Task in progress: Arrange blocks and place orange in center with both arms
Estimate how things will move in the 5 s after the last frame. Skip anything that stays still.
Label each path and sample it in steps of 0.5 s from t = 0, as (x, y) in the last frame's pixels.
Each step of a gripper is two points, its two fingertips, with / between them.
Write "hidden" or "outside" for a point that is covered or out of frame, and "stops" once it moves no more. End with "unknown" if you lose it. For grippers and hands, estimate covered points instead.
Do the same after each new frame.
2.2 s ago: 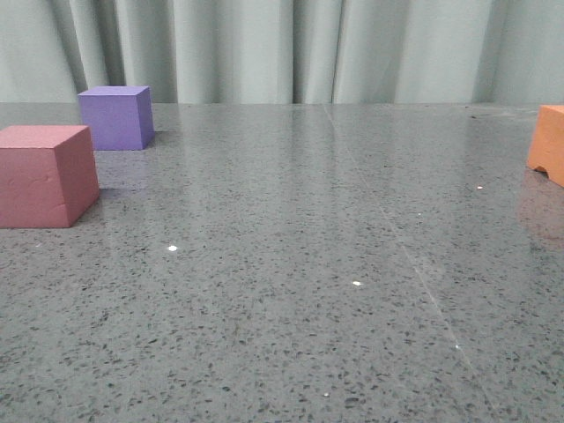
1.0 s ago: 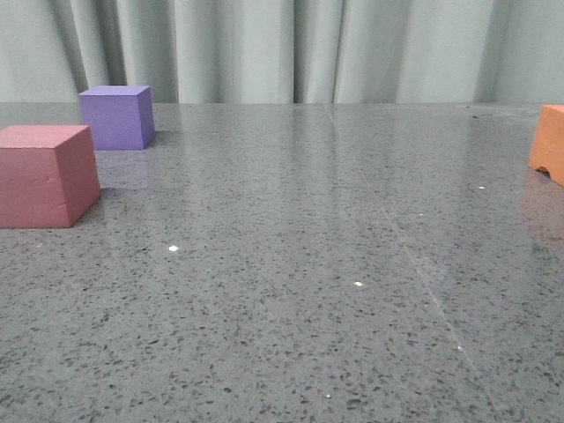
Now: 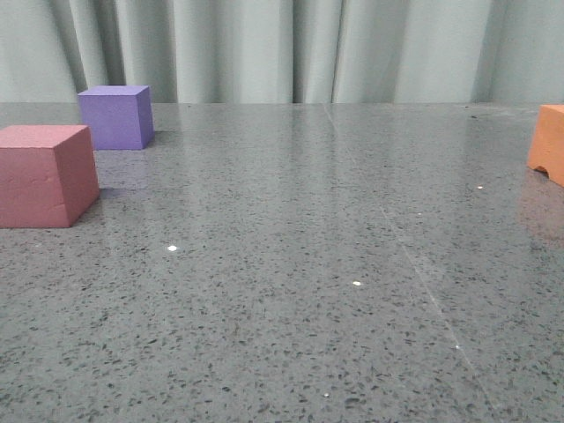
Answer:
orange foam block: (562, 145) (562, 145) (562, 145) (562, 145) (562, 145) (562, 145) (528, 96) (397, 68) (281, 85) (261, 113) (256, 132)
right gripper: outside outside outside outside (548, 100)/(562, 107) (537, 147)/(562, 150) (486, 111)/(543, 112) (349, 78)/(426, 80) (238, 95)/(314, 96) (222, 126)/(293, 126) (215, 140)/(292, 143)

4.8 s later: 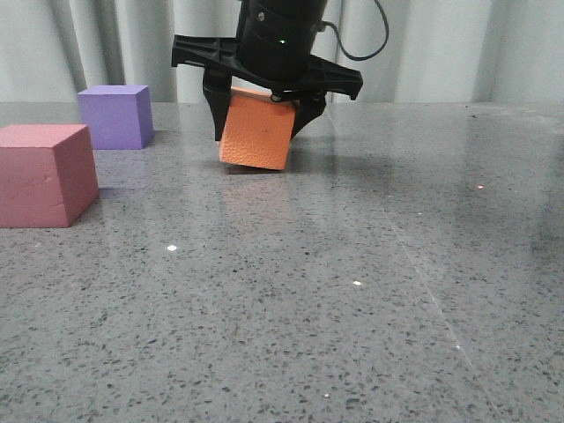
right gripper: (218, 141)/(289, 141) (211, 139)/(295, 146) (204, 37)/(292, 43) outside outside outside outside outside outside outside outside

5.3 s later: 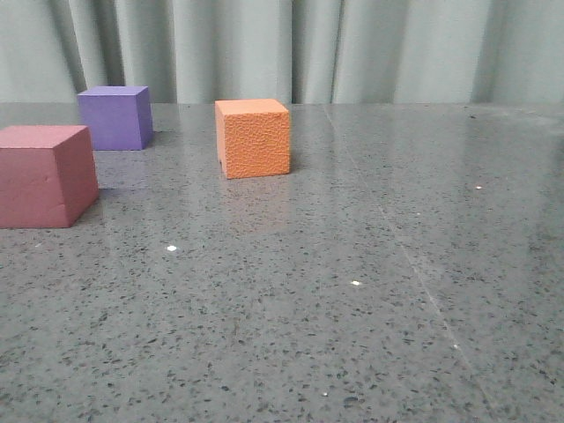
left gripper: outside outside outside outside outside outside outside outside outside (204, 61)/(303, 53) (200, 80)/(299, 74)

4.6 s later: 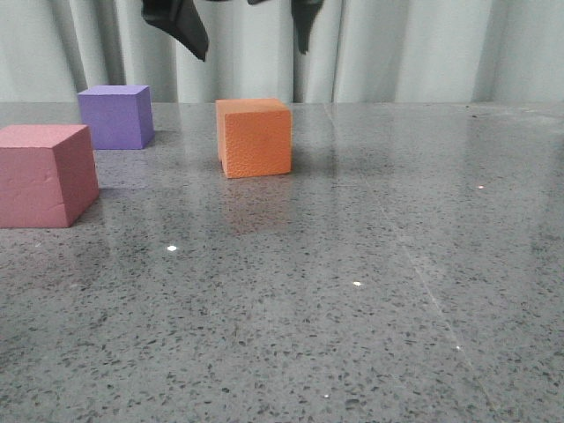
orange foam block: (253, 137) (253, 137) (253, 137) (251, 137) (228, 128) (146, 86) (81, 60) (85, 98) (88, 137) stops
left gripper: (204, 61)/(303, 53) (200, 85)/(298, 80) (197, 110)/(294, 108) (204, 135)/(292, 134) (197, 122)/(261, 125) (112, 78)/(181, 84) (44, 50)/(117, 59) (48, 89)/(118, 96) (52, 129)/(120, 134) (41, 123)/(120, 126) (29, 116)/(121, 118)

